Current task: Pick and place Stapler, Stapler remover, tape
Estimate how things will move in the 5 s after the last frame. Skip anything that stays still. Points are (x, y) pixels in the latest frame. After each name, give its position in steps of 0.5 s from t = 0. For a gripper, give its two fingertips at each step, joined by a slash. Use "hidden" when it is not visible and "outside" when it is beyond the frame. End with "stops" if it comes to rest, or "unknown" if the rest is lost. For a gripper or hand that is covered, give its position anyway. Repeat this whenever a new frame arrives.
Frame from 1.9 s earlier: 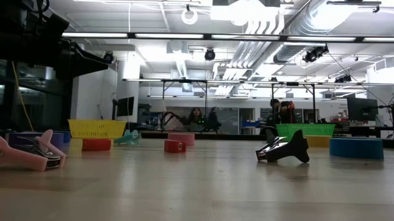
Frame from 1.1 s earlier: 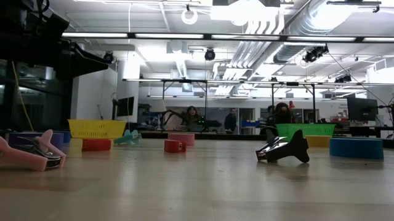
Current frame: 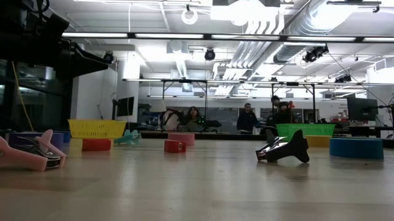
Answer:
small yellow stapler: hidden hidden hidden hidden (336, 79) (315, 87) (301, 105) hidden hidden hidden hidden
robot's right gripper: outside outside outside (370, 70)/(374, 69) (329, 73)/(332, 72) (302, 82)/(304, 82) (302, 105)/(304, 105) (298, 121)/(300, 121) (300, 125)/(302, 125) (301, 126)/(306, 125) (296, 122)/(306, 121)

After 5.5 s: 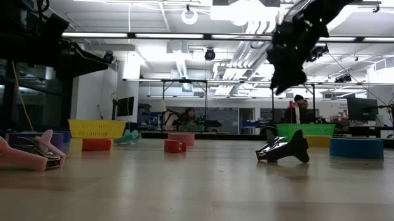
robot's right gripper: (270, 89)/(275, 94) (266, 77)/(257, 81) (276, 109)/(254, 111) (285, 115)/(251, 118) (303, 151)/(266, 148) (303, 154)/(266, 148) (304, 155)/(268, 146) (293, 153)/(280, 149) (330, 91)/(324, 95) outside outside

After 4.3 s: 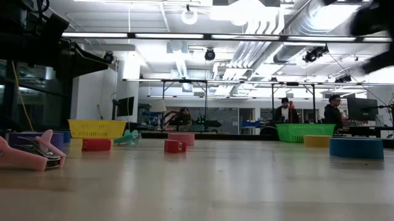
blue tape roll: (356, 148) (356, 148) (356, 148) (356, 148) (356, 148) (356, 148) (356, 148) (356, 148) (356, 148) (350, 148) (332, 146)
robot's right gripper: outside outside outside outside outside outside (370, 88)/(363, 85) (348, 139)/(350, 134) (347, 149)/(349, 144) (337, 151)/(341, 149) (325, 147)/(325, 146)

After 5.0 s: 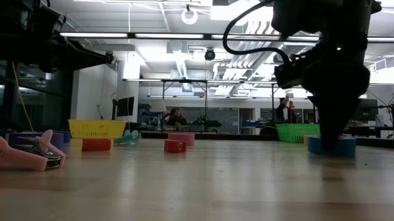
blue tape roll: (332, 146) (267, 121) (203, 68) (172, 41) (166, 31) (165, 23) stops
robot's left gripper: (108, 62)/(106, 64) (109, 50)/(106, 50) (120, 47)/(117, 47) (152, 41)/(151, 42) (166, 39)/(164, 40) (167, 28)/(164, 29) (166, 34)/(164, 35) (167, 30)/(164, 31) (168, 21)/(165, 21) (170, 21)/(168, 21) (169, 20)/(168, 21)
robot's right gripper: (325, 147)/(325, 146) (260, 120)/(260, 120) (183, 58)/(183, 58) (171, 39)/(171, 39) (166, 29)/(166, 28) (166, 28)/(166, 27) (169, 37)/(169, 36) (168, 35)/(168, 35) (167, 20)/(167, 20) stops

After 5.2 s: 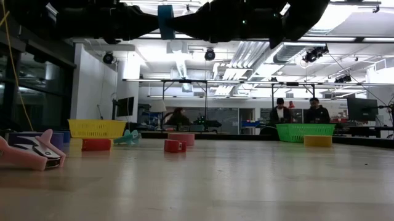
blue tape roll: (166, 22) (160, 56) (141, 81) (120, 91) (107, 98) (108, 106) (109, 114) (109, 118) (110, 122) hidden hidden
robot's left gripper: (169, 21)/(169, 22) (154, 53)/(155, 54) (133, 80)/(134, 80) (110, 89)/(111, 90) (100, 93)/(101, 95) (97, 106)/(98, 108) (98, 109)/(103, 115) (99, 109)/(105, 116) (103, 109)/(108, 117) (104, 104)/(110, 111) (106, 102)/(109, 109)
robot's right gripper: (166, 23)/(166, 24) (186, 50)/(197, 48) (194, 72)/(204, 68) (194, 86)/(203, 84) (194, 87)/(203, 85) (192, 89)/(201, 87) (193, 90)/(201, 87) (193, 90)/(201, 88) stops

